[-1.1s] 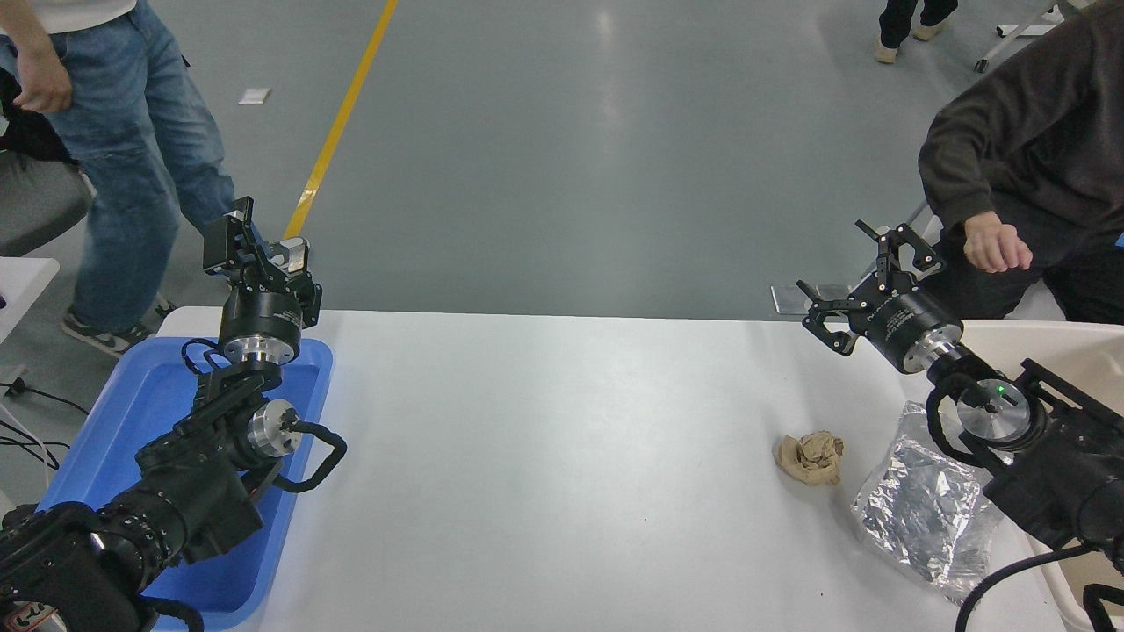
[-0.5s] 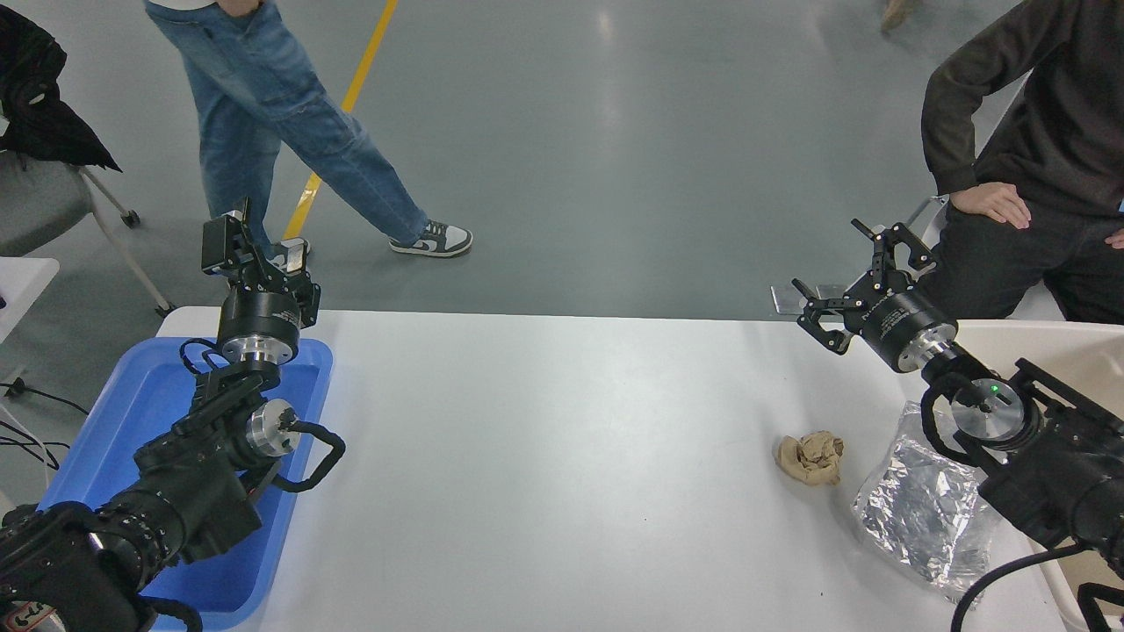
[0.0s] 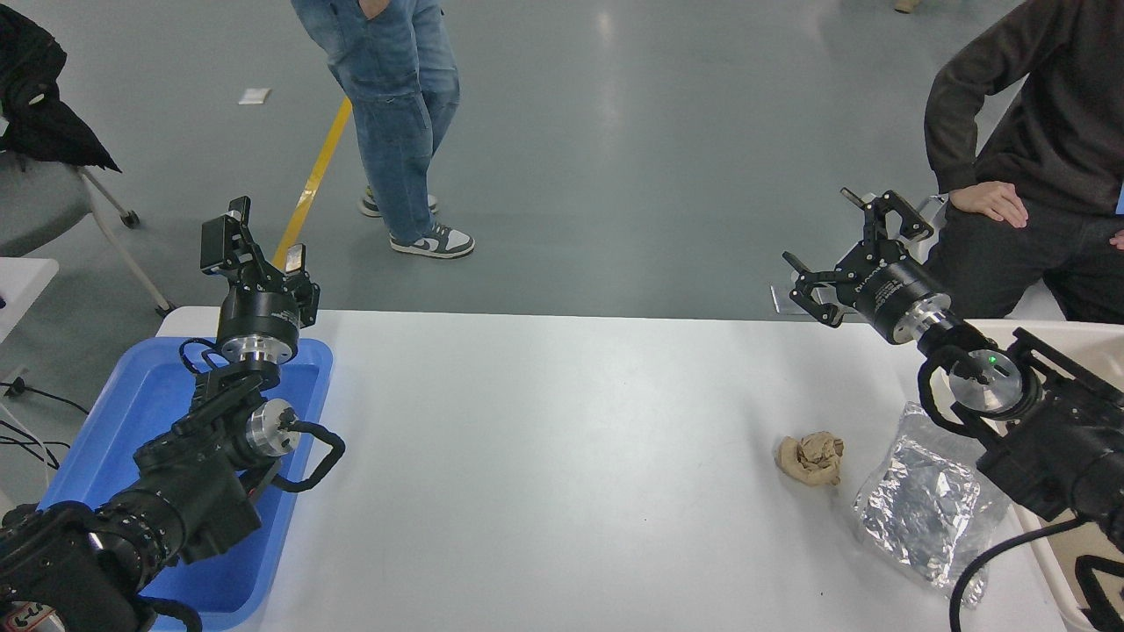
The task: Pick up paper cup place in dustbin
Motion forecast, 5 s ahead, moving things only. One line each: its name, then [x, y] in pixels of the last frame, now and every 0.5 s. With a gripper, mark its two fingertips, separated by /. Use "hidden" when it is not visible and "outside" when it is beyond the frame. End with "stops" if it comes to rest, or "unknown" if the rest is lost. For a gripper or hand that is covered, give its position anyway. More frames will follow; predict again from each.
white paper cup: hidden [964, 391] [964, 391] [964, 391] [964, 391] [964, 391] [964, 391] [964, 391] [961, 392] [955, 393] [944, 367]
robot's right gripper: [835, 188]/[783, 248] [803, 149]/[791, 223] [809, 179]/[859, 228] [823, 285]/[907, 292] [876, 285]/[978, 281] [939, 308]/[1036, 293] [997, 328]/[1088, 326] [993, 367]/[1078, 372] [976, 394]/[1045, 403] [989, 404]/[989, 404] [977, 385]/[977, 385]

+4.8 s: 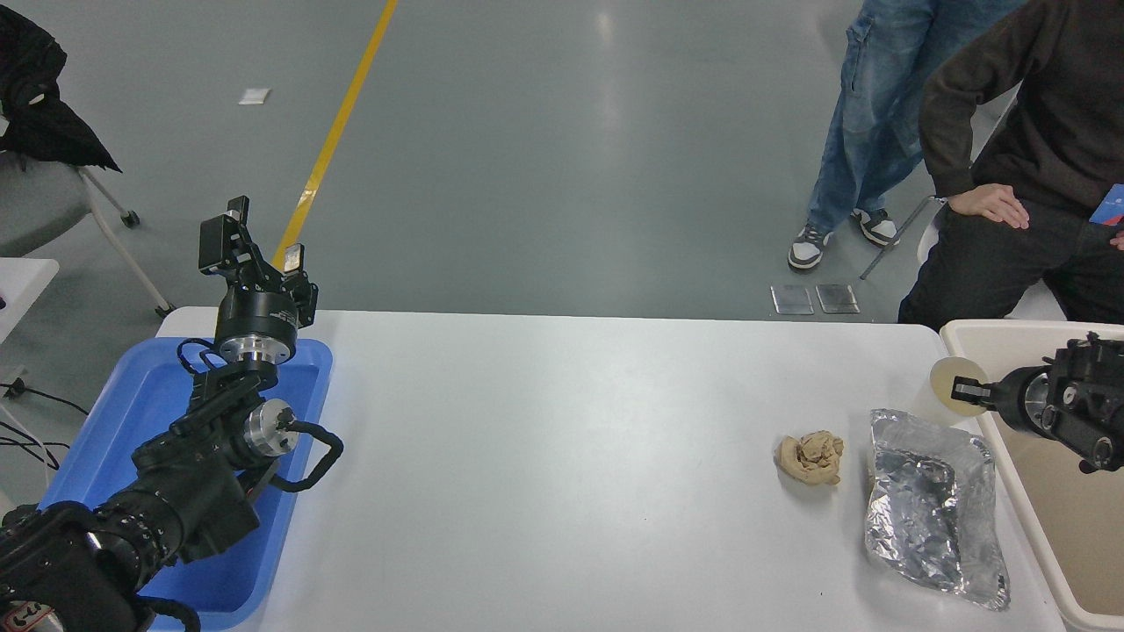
white paper cup: [948, 393] [936, 324] [966, 267] [994, 236] [1055, 259] [1117, 286] hidden [1086, 453] [1054, 474] hidden hidden
robot's right gripper: [982, 399]/[982, 399] [973, 333]/[973, 333] [999, 251]/[999, 251] [1039, 219]/[1039, 219] [1102, 241]/[1102, 241] outside outside [1105, 443]/outside [1089, 430]/outside [1027, 374]/[1112, 393] [894, 361]/[978, 359]

